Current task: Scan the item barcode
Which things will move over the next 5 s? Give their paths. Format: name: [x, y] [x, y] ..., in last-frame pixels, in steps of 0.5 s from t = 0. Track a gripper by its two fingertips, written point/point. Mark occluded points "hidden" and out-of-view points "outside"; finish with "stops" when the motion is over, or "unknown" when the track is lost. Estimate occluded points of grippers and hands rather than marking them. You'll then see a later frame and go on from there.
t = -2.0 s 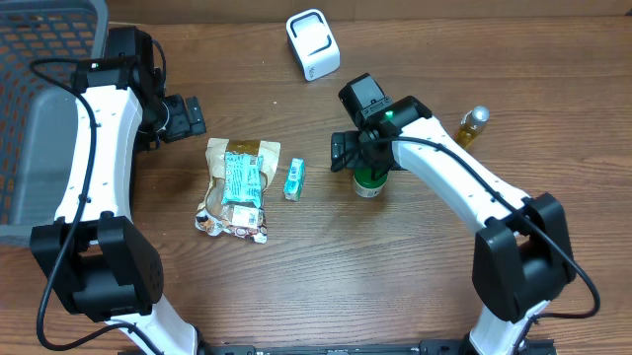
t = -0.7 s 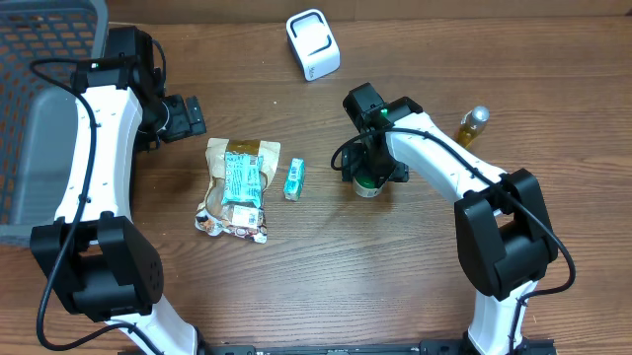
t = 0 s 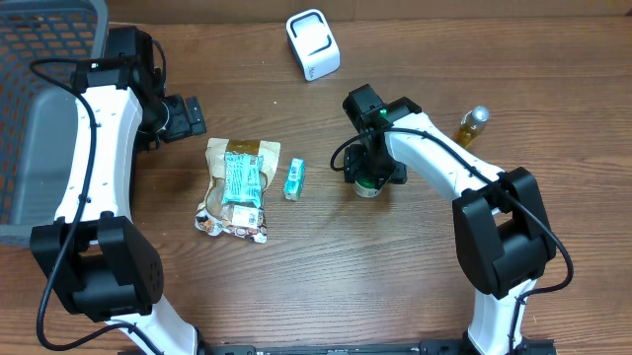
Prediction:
small jar with green lid: [369, 179] [369, 179] [358, 194] [347, 208] [338, 217] [338, 209] [341, 177] [345, 108] [341, 66] [326, 34] [309, 13]
robot's right gripper: [354, 179]/[386, 179] [355, 180]/[386, 180] [357, 184]/[384, 185] [343, 211]/[369, 218] [321, 214]/[345, 227] [319, 210]/[342, 223] [328, 171]/[352, 175] [332, 91]/[358, 91] [328, 66]/[354, 64] [324, 33]/[351, 29] [293, 18]/[319, 13]

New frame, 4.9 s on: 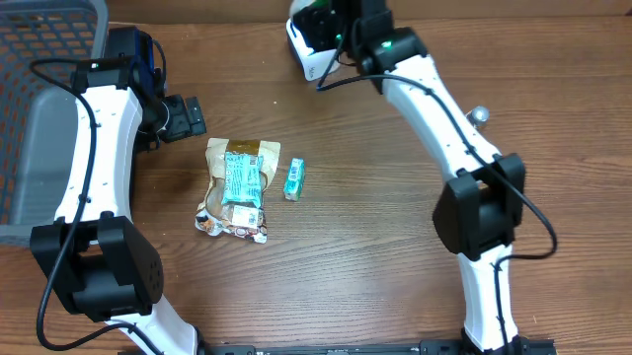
small jar with green lid: [309, 13] [307, 16] [304, 19] [310, 12] [354, 42] [376, 98] [398, 154] [402, 165] stops
robot's right gripper: [300, 19]/[326, 15] [295, 19]/[319, 15] [295, 29]/[318, 25] [302, 20]/[325, 17] [348, 48]/[376, 48] [389, 143]/[415, 143] [387, 166]/[420, 167] [376, 121]/[422, 122] [318, 121]/[361, 122] [295, 131]/[338, 133] [282, 132]/[330, 136]

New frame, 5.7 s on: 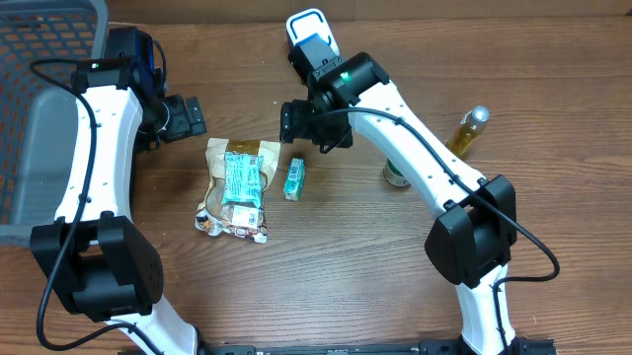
robot's right gripper: [286, 140]/[324, 142] [288, 149]/[324, 153] [295, 146]/[329, 151] [293, 155]/[332, 163] [278, 158]/[317, 164] [271, 163]/[309, 168] [270, 163]/[309, 168] [284, 174]/[306, 176] [285, 173]/[304, 175] [286, 170]/[308, 173] [289, 174]/[310, 176]

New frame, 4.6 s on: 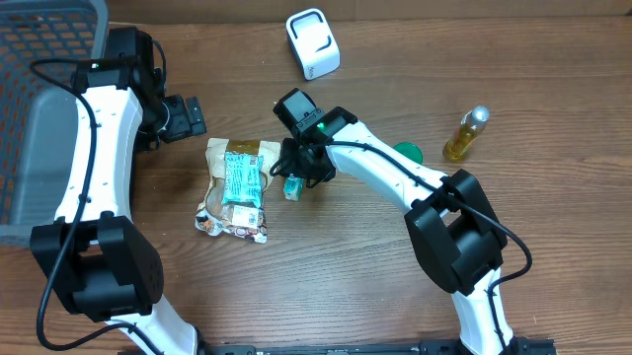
small teal tissue pack: [294, 178] [294, 178] [297, 179] [323, 176] [338, 167] [338, 165] [338, 165] [332, 165] [326, 165] [317, 166] [317, 166]
robot's right gripper: [286, 170]/[308, 173] [291, 174]/[308, 175] [296, 174]/[304, 175] [324, 173]/[325, 173] [342, 160]/[344, 160] [333, 161]/[348, 162] [331, 136]/[348, 137] [364, 146]/[364, 146] [339, 168]/[339, 168] [325, 165]/[339, 166] [324, 166]/[336, 167]

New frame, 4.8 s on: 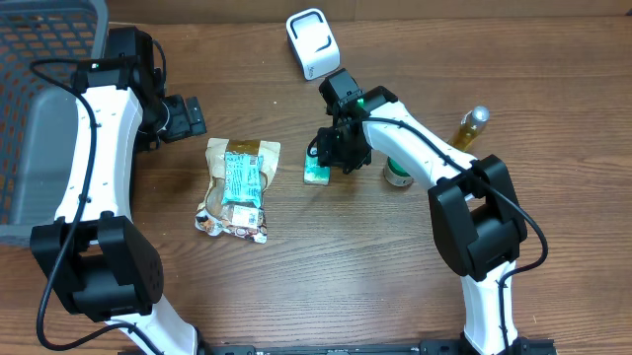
robot's right gripper: [323, 163]/[337, 164] [324, 166]/[334, 167] [324, 167]/[332, 167] [322, 167]/[331, 168] [321, 165]/[333, 167] [320, 166]/[332, 168] [320, 165]/[330, 167] [319, 166]/[327, 168] [330, 165]/[330, 165] [363, 153]/[363, 153] [338, 160]/[338, 160]

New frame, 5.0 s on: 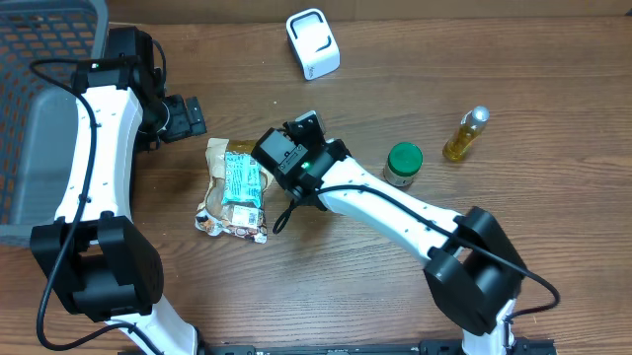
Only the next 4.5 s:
robot's right gripper: [338, 160]/[338, 160] [340, 166]/[340, 166] [340, 166]/[340, 166] [340, 167]/[340, 167] [340, 168]/[340, 168] [344, 172]/[346, 171] [339, 175]/[344, 172] [323, 172]/[337, 164] [326, 170]/[360, 154] [317, 176]/[358, 159]

